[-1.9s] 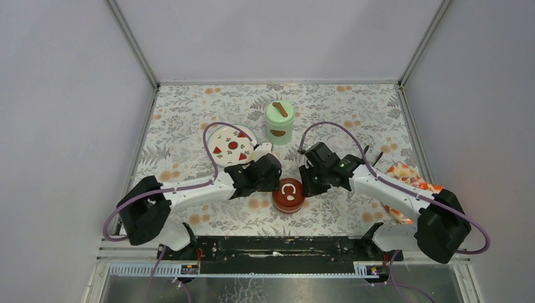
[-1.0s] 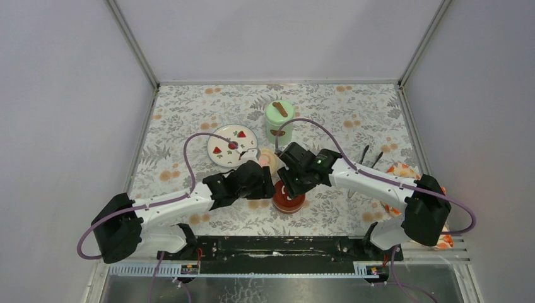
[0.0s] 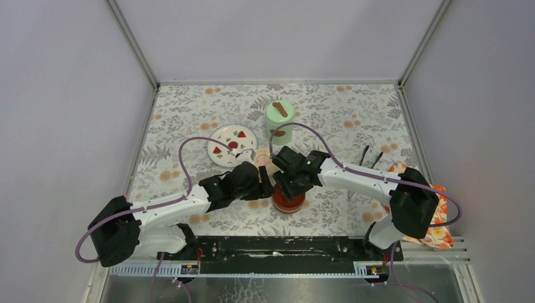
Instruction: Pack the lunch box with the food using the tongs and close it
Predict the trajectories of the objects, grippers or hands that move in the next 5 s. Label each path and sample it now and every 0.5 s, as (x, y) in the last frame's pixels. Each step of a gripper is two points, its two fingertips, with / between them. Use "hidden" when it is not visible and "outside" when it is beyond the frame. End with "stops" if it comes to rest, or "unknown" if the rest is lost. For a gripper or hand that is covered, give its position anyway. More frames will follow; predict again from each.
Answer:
robot's left gripper: (258, 192)/(274, 190) (255, 195)/(270, 193) (252, 195)/(267, 192) (251, 196)/(265, 192) (256, 194)/(271, 191) (262, 192)/(277, 189) (263, 191)/(277, 188) (264, 193)/(278, 190) (266, 190)/(280, 188) (267, 192)/(282, 190) (272, 188)/(284, 187)
robot's right gripper: (288, 199)/(299, 192) (287, 197)/(298, 191) (276, 190)/(286, 183) (276, 192)/(286, 184) (291, 193)/(297, 188) (293, 199)/(297, 196) (292, 194)/(296, 191) (296, 195)/(299, 193) (298, 180)/(301, 179) (298, 186)/(299, 185) (298, 182)/(301, 180)

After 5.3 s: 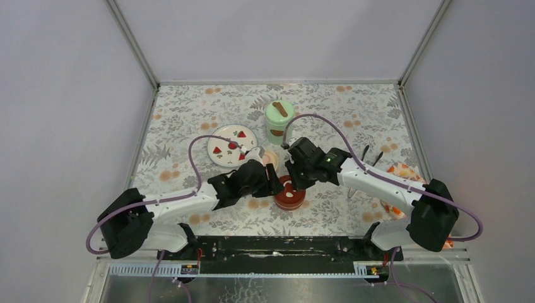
robot's left gripper: (271, 188)/(284, 187) (269, 190)/(281, 188) (268, 190)/(281, 188) (272, 189)/(282, 188) (273, 189)/(278, 188) (267, 185)/(278, 184) (262, 191)/(280, 196) (270, 203)/(290, 213) (268, 204)/(288, 213) (263, 198)/(283, 204) (266, 196)/(285, 205)
robot's right gripper: (293, 187)/(296, 186) (291, 200)/(293, 199) (292, 197)/(294, 196) (298, 179)/(304, 176) (302, 182)/(303, 181) (299, 198)/(304, 196) (298, 184)/(304, 181) (292, 183)/(298, 180) (291, 186)/(296, 184) (296, 194)/(301, 192) (287, 176)/(299, 173)

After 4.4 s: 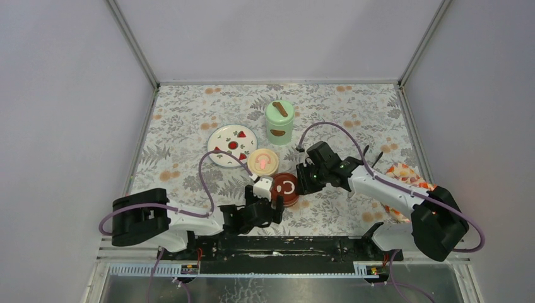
robot's left gripper: (263, 199)/(283, 205) (265, 196)/(285, 204) (267, 196)/(286, 207) (270, 196)/(289, 207) stops
robot's right gripper: (296, 193)/(300, 192) (288, 179)/(300, 175) (283, 175)/(294, 171) (283, 176)/(293, 172) (284, 173)/(294, 168) (288, 180)/(298, 175) (298, 184)/(303, 182) (299, 192)/(303, 191) (297, 174)/(306, 172) (292, 173)/(298, 170) (297, 175)/(299, 174)

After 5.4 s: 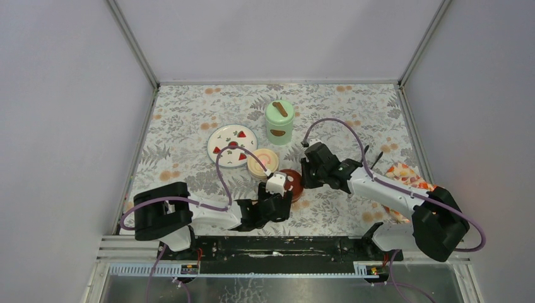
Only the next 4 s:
robot's left gripper: (272, 197)/(289, 202) (273, 197)/(289, 201) (273, 196)/(290, 201) (273, 195)/(290, 200) (273, 196)/(289, 200) (272, 196)/(293, 200) (250, 182)/(272, 182) (188, 154)/(212, 147) (167, 156)/(192, 147)
robot's right gripper: (302, 184)/(303, 183) (296, 166)/(303, 164) (294, 170)/(298, 169) (297, 175)/(299, 174) (300, 179)/(302, 179) (302, 179)/(311, 178) (322, 162)/(346, 163) (352, 156)/(379, 160) (370, 157)/(398, 164)

